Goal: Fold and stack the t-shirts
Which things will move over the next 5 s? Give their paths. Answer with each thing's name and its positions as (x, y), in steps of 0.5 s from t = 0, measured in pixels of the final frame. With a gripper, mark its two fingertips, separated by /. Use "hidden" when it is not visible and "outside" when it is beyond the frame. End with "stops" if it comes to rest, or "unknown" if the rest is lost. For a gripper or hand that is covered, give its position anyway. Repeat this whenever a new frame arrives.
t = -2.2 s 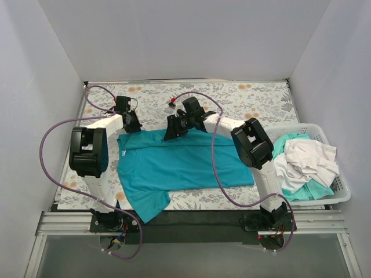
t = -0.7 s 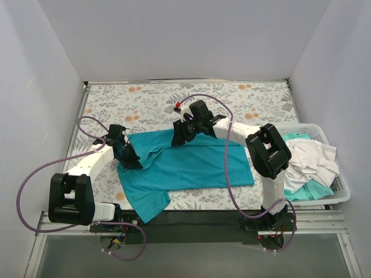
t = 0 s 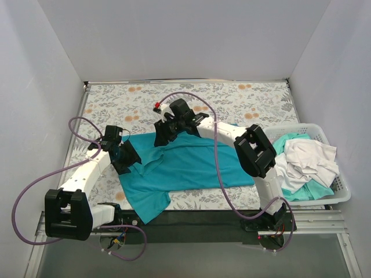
teal t-shirt: (179, 166) (182, 166) (185, 167) (185, 166) (183, 165) (182, 165) (181, 165) (179, 145) (179, 141) stops
robot's left gripper: (136, 171)/(140, 161) (134, 164)/(137, 155) (136, 154)/(139, 145) (137, 148)/(140, 141) (134, 145)/(135, 139) (133, 145)/(137, 135) (135, 147)/(139, 137) (136, 131)/(140, 121) (130, 130)/(135, 115) (130, 164)/(133, 154) (132, 167)/(133, 161)
robot's right gripper: (154, 145)/(158, 141) (163, 160)/(165, 158) (196, 141)/(200, 140) (227, 139)/(231, 139) (239, 143)/(244, 143) (231, 131)/(239, 132) (229, 133)/(235, 134) (226, 120)/(232, 120) (226, 118)/(237, 118) (230, 146)/(238, 146) (228, 154)/(234, 154)

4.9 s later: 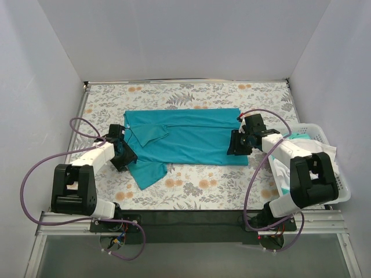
teal t-shirt: (179, 141) (179, 141) (179, 141) (179, 142) (179, 142) (179, 141) (179, 136) (179, 134) stops
robot's left gripper: (131, 168)/(134, 161) (131, 167)/(131, 167) (130, 167)/(130, 167) (131, 167)/(131, 167) (131, 167)/(131, 167) (129, 159)/(129, 159) (128, 148)/(128, 148) (127, 141)/(127, 141) (129, 139)/(129, 139) (128, 141)/(130, 134) (132, 154)/(137, 140)
robot's right gripper: (228, 153)/(234, 153) (232, 154)/(238, 155) (238, 155)/(246, 156) (242, 164)/(248, 165) (245, 163)/(245, 163) (248, 153)/(248, 153) (243, 142)/(243, 142) (242, 139)/(242, 139) (241, 136)/(241, 136) (238, 137)/(243, 137) (218, 130)/(227, 129)

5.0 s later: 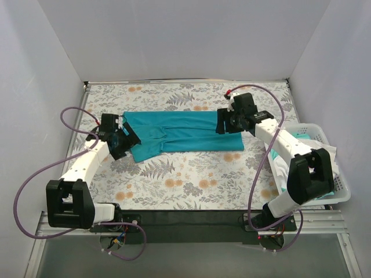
robot's left gripper: (132, 155)/(137, 140) (139, 165)/(143, 155) (139, 160)/(140, 158) (144, 141)/(144, 141) (144, 131)/(144, 131) (146, 123)/(146, 123) (143, 121)/(143, 121) (142, 123)/(143, 116) (134, 128)/(135, 124) (128, 144)/(128, 142) (133, 135)/(136, 126)
robot's right gripper: (217, 130)/(227, 129) (213, 145)/(222, 143) (213, 146)/(222, 143) (213, 146)/(222, 143) (215, 147)/(224, 144) (216, 146)/(226, 144) (223, 143)/(233, 141) (232, 140)/(241, 140) (232, 136)/(235, 136) (236, 135)/(239, 135) (227, 133)/(232, 133)

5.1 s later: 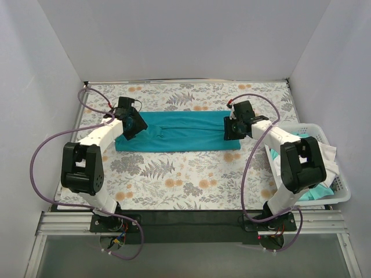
teal t-shirt: (178, 131) (177, 132) (174, 132) (171, 130) (171, 130) (167, 134) (166, 136) (166, 136) (166, 136) (167, 139) (168, 139)
robot's left gripper: (139, 135)/(143, 127) (143, 140)/(146, 132) (143, 114)/(150, 107) (143, 112)/(152, 102) (146, 139)/(152, 125) (149, 167)/(156, 152) (151, 184)/(158, 172) (158, 190)/(164, 181) (162, 189)/(165, 185) (163, 189)/(163, 189) (162, 192)/(162, 192)
robot's right gripper: (225, 138)/(231, 137) (222, 147)/(228, 146) (191, 187)/(194, 183) (189, 164)/(193, 161) (200, 159)/(204, 156) (187, 178)/(191, 175) (196, 165)/(204, 161) (202, 169)/(209, 167) (203, 171)/(208, 170) (206, 173)/(206, 173) (210, 173)/(210, 173)

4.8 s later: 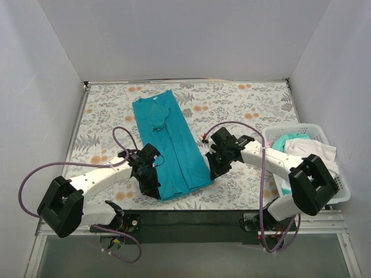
teal t-shirt: (170, 145) (166, 133) (165, 128) (164, 123) (163, 123) (163, 123) (163, 123) (163, 123) (163, 123) (163, 123) (168, 127)
robot's left gripper: (162, 197)/(162, 197) (154, 162)/(154, 162) (146, 145)/(146, 145) (145, 132)/(145, 132) (145, 136)/(145, 136) (140, 140)/(145, 127) (157, 142)/(163, 133) (164, 141)/(170, 135) (161, 131)/(166, 126) (151, 115)/(158, 106) (150, 134)/(157, 123)
robot's right gripper: (211, 178)/(211, 178) (194, 144)/(194, 144) (189, 130)/(189, 130) (185, 118)/(185, 118) (182, 118)/(182, 118) (179, 119)/(187, 116) (186, 126)/(191, 123) (184, 136)/(185, 136) (185, 143)/(186, 143) stops

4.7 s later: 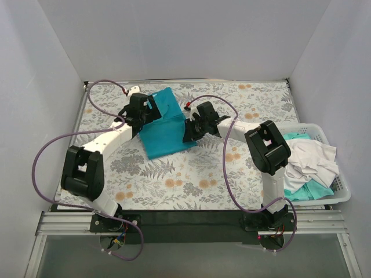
teal t-shirt: (163, 123) (171, 131) (176, 137) (176, 137) (174, 137) stops
robot's left gripper: (149, 120)/(156, 109) (152, 156)/(159, 144) (163, 164)/(167, 156) (167, 170)/(167, 169) (166, 170)/(166, 169) (159, 161)/(164, 153) (152, 143)/(153, 138) (149, 142)/(152, 134) (155, 169)/(158, 164) (149, 170)/(154, 159) (151, 173)/(156, 163)
robot's right gripper: (183, 140)/(184, 140) (191, 151)/(193, 151) (186, 158)/(188, 158) (180, 170)/(180, 170) (199, 165)/(199, 165) (201, 146)/(201, 146) (187, 129)/(187, 129) (191, 133)/(191, 133) (193, 154)/(194, 154) (199, 158)/(201, 157) (200, 161)/(210, 158)

